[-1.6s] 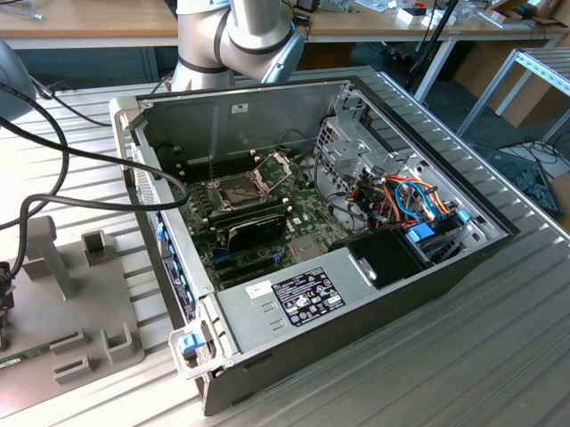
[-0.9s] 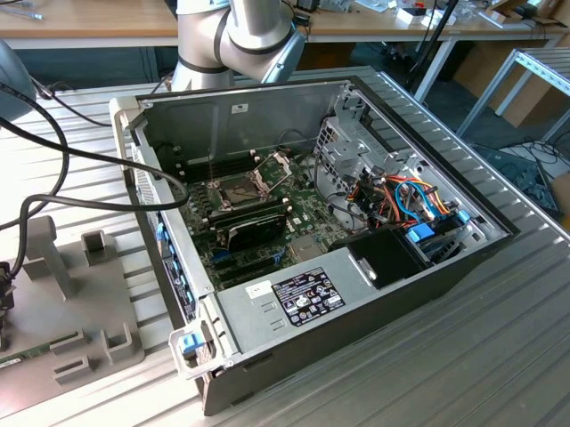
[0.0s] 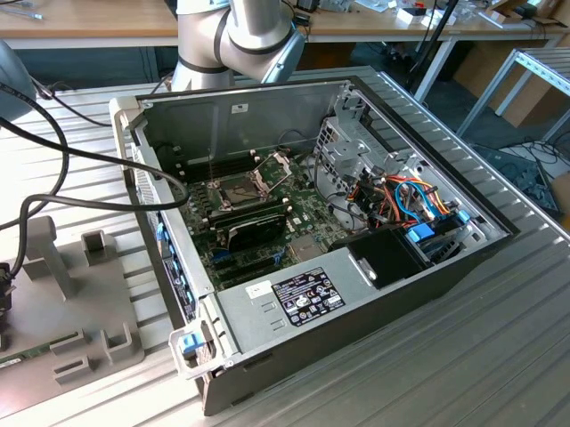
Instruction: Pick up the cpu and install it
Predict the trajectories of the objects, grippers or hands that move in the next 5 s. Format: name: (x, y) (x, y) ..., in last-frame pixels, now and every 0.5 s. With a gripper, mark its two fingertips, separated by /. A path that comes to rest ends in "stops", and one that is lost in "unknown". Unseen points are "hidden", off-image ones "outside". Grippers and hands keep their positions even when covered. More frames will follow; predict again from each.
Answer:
gripper: (4, 321)/outside (4, 321)/outside (3, 320)/outside (1, 319)/outside outside outside outside stops

